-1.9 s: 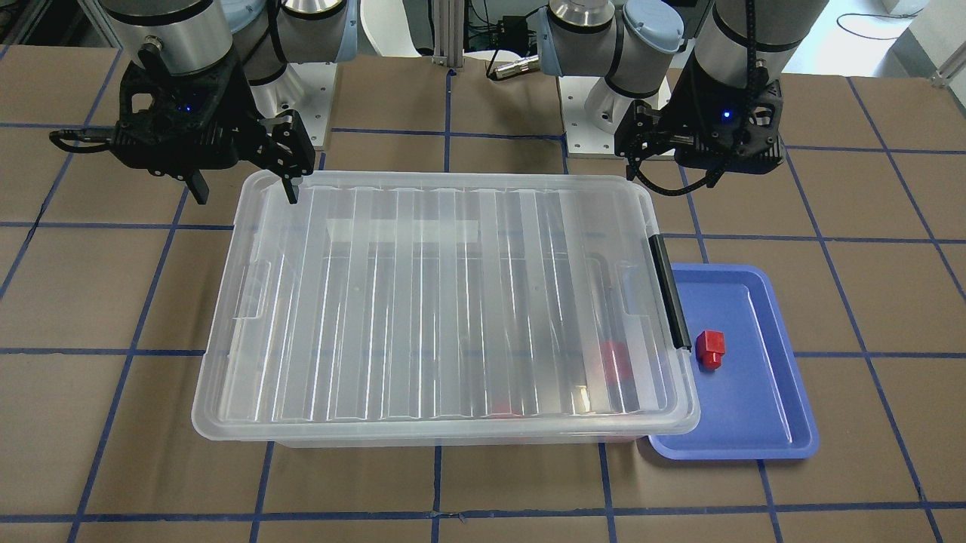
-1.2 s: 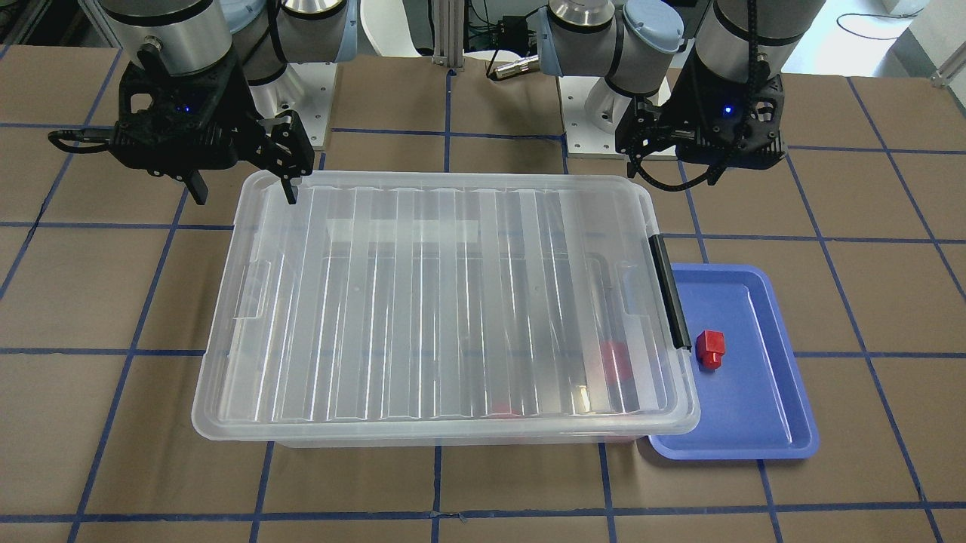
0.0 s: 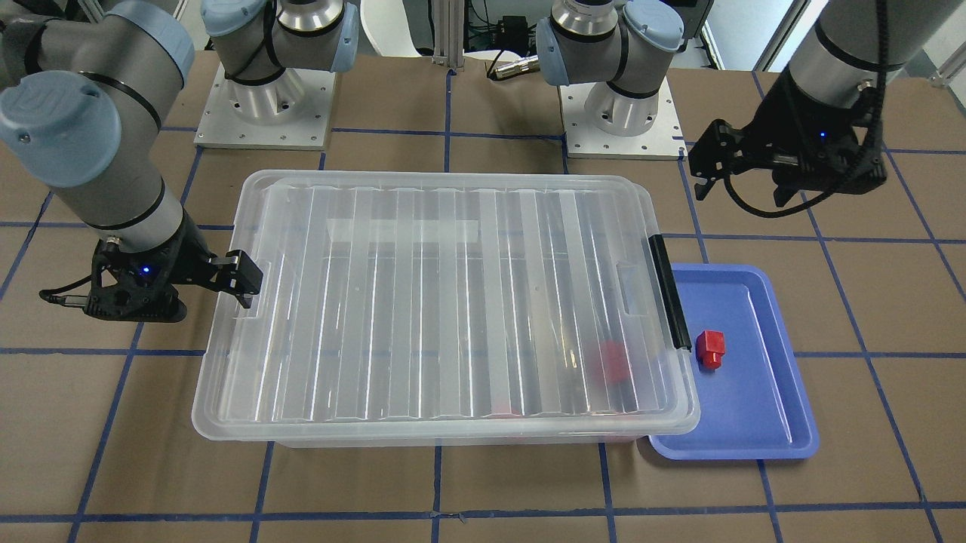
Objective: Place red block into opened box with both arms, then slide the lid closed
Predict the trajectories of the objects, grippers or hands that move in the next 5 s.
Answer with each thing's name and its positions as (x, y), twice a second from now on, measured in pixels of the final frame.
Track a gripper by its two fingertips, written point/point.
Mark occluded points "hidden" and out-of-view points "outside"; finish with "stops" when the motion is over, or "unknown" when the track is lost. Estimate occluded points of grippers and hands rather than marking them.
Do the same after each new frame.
clear plastic box lid: (447, 303) (436, 303) (418, 303) (389, 301) (360, 300) (331, 298) (303, 297) (294, 297) (287, 297) (281, 297) (278, 297)
red block: (711, 348) (711, 348) (711, 348) (711, 348) (711, 348) (711, 348) (711, 348) (711, 348) (720, 346) (756, 339) (760, 324)
robot's left gripper: (769, 201)/(697, 195) (811, 228)/(745, 225) (788, 285)/(729, 282) (773, 311)/(716, 307) (760, 330)/(707, 323) (750, 337)/(698, 329) (741, 340)/(691, 332) (735, 343)/(687, 335) (719, 342)/(699, 339) (748, 345)/(728, 342) (799, 308)/(775, 304)
robot's right gripper: (246, 300)/(177, 298) (244, 305)/(176, 306) (214, 308)/(146, 309) (187, 308)/(117, 311) (149, 305)/(78, 311) (116, 303)/(45, 307) (91, 300)/(19, 302) (80, 298)/(8, 300) (75, 298)/(4, 299) (66, 295)/outside (60, 293)/outside

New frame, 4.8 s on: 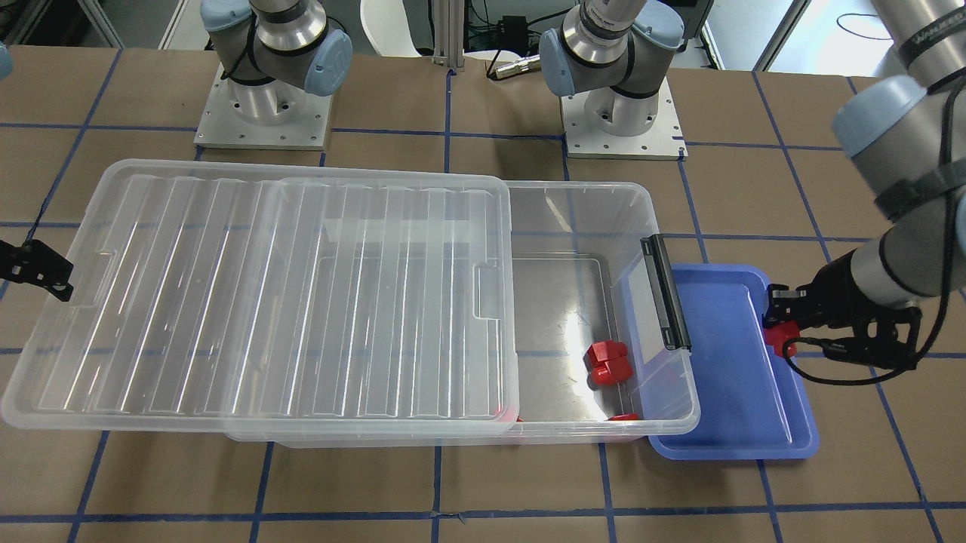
red block: (780, 333) (720, 305) (659, 277) (618, 287) (586, 304) (576, 314) (567, 323) (563, 332) stops
robot's left gripper: (787, 325)/(764, 321) (779, 279)/(755, 276) (671, 259)/(647, 259) (609, 273)/(587, 274) (590, 295)/(570, 295) (580, 311)/(560, 311) (570, 320)/(552, 320) (571, 322)/(551, 322) (604, 315)/(551, 315) (650, 282)/(587, 282) (658, 218)/(588, 214)
robot's right gripper: (64, 295)/outside (39, 260)/outside (24, 185)/outside (88, 186)/(2, 185) (214, 208)/(133, 201) (250, 216)/(170, 211) stops

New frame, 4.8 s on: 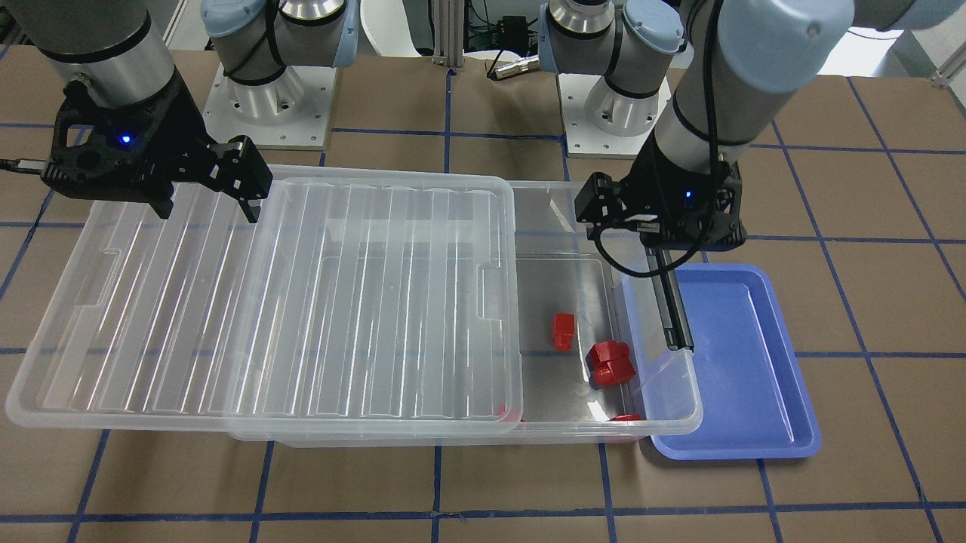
clear plastic box lid: (282, 297) (282, 297) (282, 297) (282, 297) (282, 297) (284, 297) (287, 297) (291, 297) (327, 299) (371, 301) (414, 303)
robot's left gripper: (662, 238)/(592, 235) (659, 196)/(589, 191) (672, 177)/(602, 173) (691, 172)/(622, 168) stops
robot's right gripper: (253, 217)/(173, 212) (253, 217)/(173, 213) (244, 219)/(163, 216) (90, 219)/(0, 222) (11, 242)/outside (49, 264)/outside (59, 270)/outside (68, 271)/outside (92, 273)/(25, 278) (138, 283)/(72, 286) (192, 290)/(125, 292)

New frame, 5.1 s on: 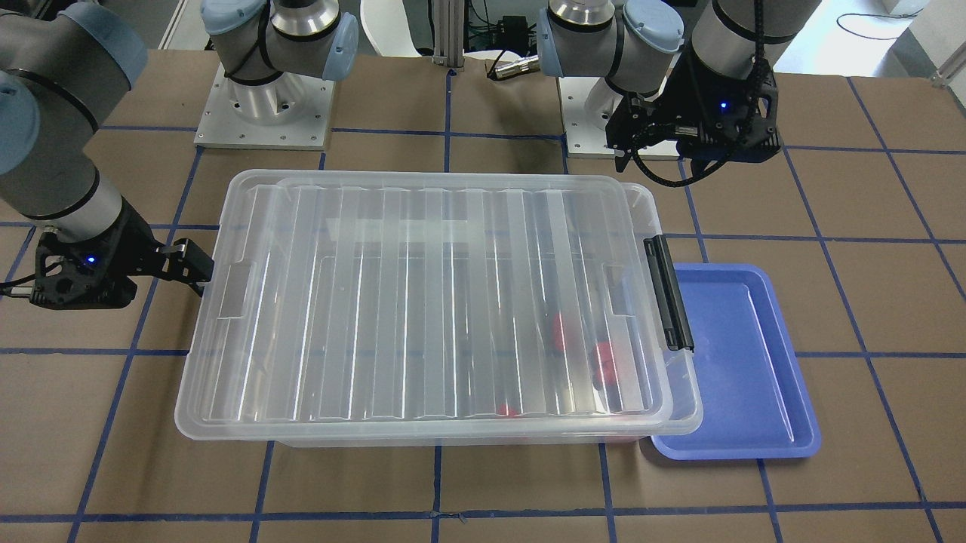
clear plastic box lid: (424, 303) (434, 303) (445, 303) stops
robot's right gripper: (201, 291)/(135, 293) (220, 294)/(153, 296) (211, 300)/(142, 302) (179, 264)/(101, 265) (179, 187)/(97, 184) (258, 176)/(179, 172) (269, 176)/(190, 173) stops

